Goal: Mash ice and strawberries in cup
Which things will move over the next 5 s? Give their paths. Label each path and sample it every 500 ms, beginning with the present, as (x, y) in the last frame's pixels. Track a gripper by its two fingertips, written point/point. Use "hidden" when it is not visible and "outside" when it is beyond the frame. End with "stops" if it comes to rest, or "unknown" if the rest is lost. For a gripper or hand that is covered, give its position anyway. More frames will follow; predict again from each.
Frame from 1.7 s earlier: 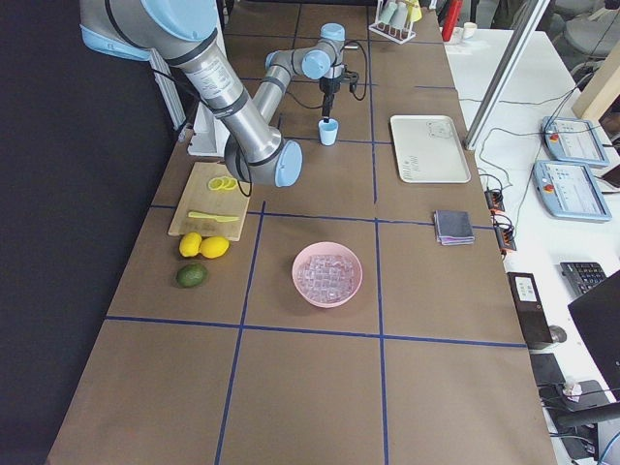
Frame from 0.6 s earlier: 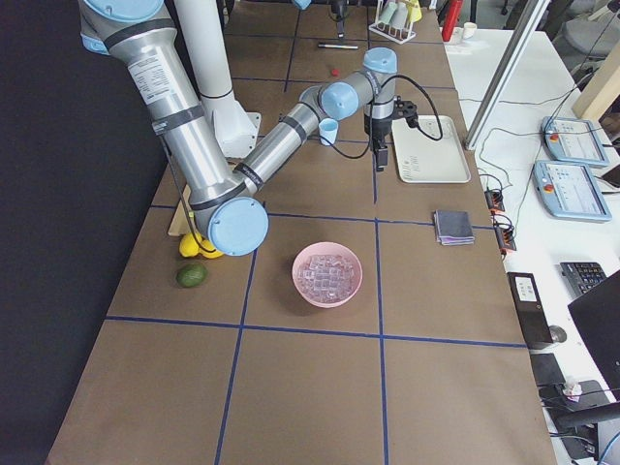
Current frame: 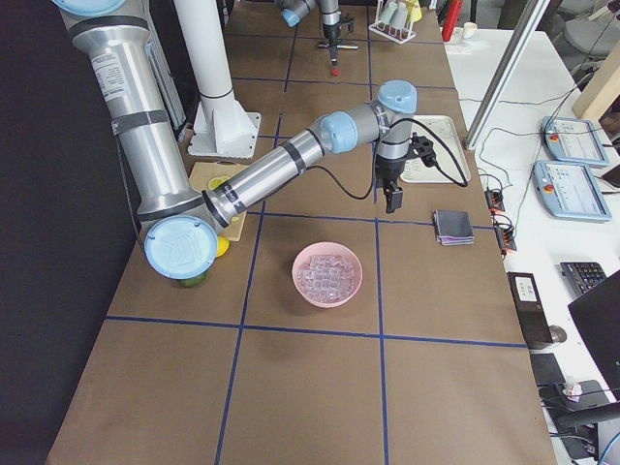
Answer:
red strawberry: (335, 72) (335, 72) (335, 72) (335, 72) (335, 72) (335, 72) (338, 71) (341, 69) (340, 80) (337, 96) (334, 111)
robot's left gripper: (333, 59)/(333, 68) (332, 63)/(332, 72) (333, 65)/(333, 75) (334, 67)/(333, 76) (334, 68)/(333, 76) (334, 71)/(334, 75) (333, 67)/(333, 70) (339, 69)/(340, 72) (335, 81)/(337, 84) (329, 105)/(331, 108) (331, 114)/(332, 117)
robot's right gripper: (380, 194)/(390, 218) (375, 212)/(385, 239) (373, 214)/(382, 243) (373, 215)/(382, 243) (373, 214)/(382, 243) (373, 214)/(382, 243) (370, 221)/(379, 251) (359, 256)/(367, 288) (343, 286)/(349, 320) stops

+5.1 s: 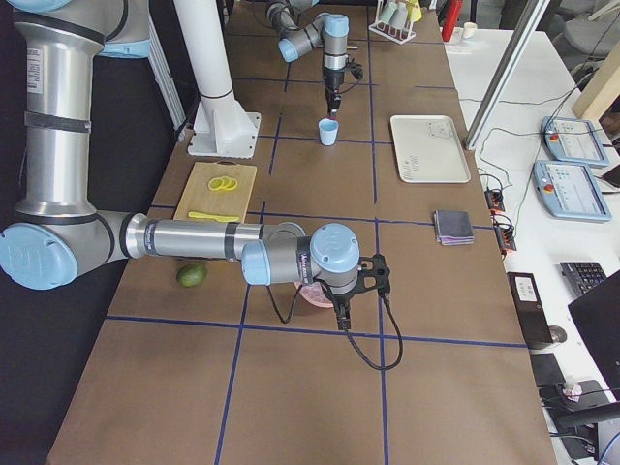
robot's left gripper: (330, 115)/(332, 118) (327, 117)/(329, 120) (326, 115)/(329, 121) (330, 106)/(335, 116) (342, 74)/(344, 85) (351, 42)/(349, 53) (349, 26)/(346, 36) (347, 31)/(345, 41) (347, 38)/(346, 46) stops

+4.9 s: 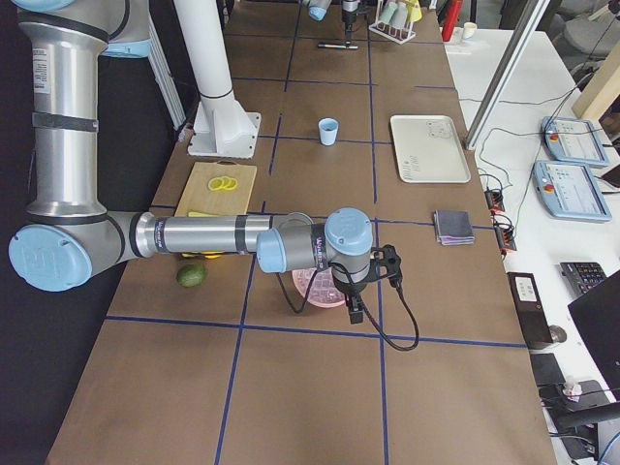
steel muddler with black tip: (337, 46) (337, 46) (337, 46) (337, 46) (338, 45) (347, 41) (355, 37) (356, 41) (351, 51) (345, 62) (330, 77)
robot's left gripper: (346, 39)/(346, 49) (347, 41)/(346, 50) (346, 43)/(345, 52) (346, 45)/(345, 53) (346, 49)/(346, 52) (350, 44)/(350, 47) (365, 37)/(363, 39) (369, 45)/(366, 46) (360, 50)/(356, 50) (354, 54)/(349, 55) (330, 75)/(324, 76)

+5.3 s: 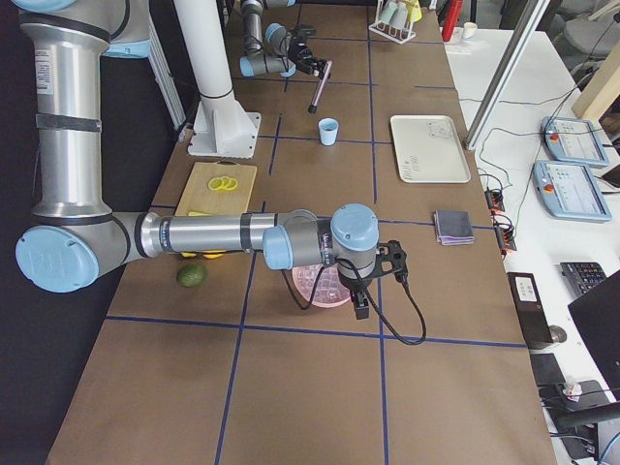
steel muddler with black tip: (321, 86) (333, 88) (340, 91) (338, 96) (336, 100) (334, 102) (333, 105) (332, 107) (333, 106) (336, 98) (342, 79)
robot's left gripper: (330, 77)/(324, 78) (344, 78)/(339, 79) (350, 81)/(345, 83) (347, 87)/(342, 88) (344, 90)/(339, 91) (344, 91)/(338, 92) (340, 95)/(335, 96) (340, 96)/(335, 98) (340, 96)/(335, 97) (345, 86)/(339, 87) (352, 66)/(347, 67)

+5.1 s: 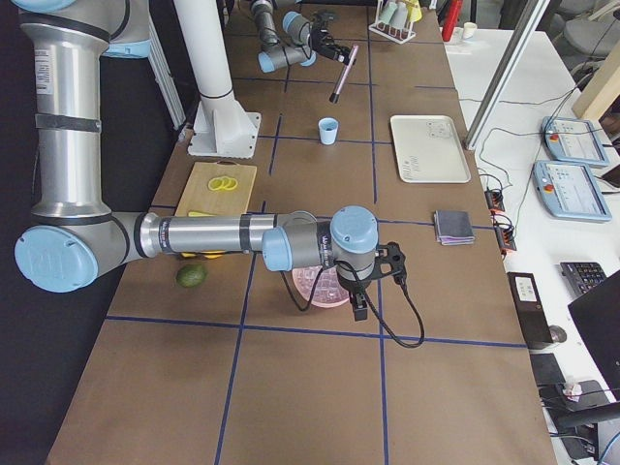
steel muddler with black tip: (344, 74) (353, 58) (361, 43) (357, 34) (349, 28) (340, 34) (334, 38) stops
robot's left gripper: (355, 63)/(350, 63) (370, 59)/(367, 58) (375, 43)/(375, 42) (365, 29)/(367, 29) (358, 28)/(358, 31) (347, 35)/(347, 38) (341, 43)/(341, 46) (340, 43)/(340, 46) (340, 43)/(340, 46) (341, 38)/(340, 47) (343, 27)/(341, 37)

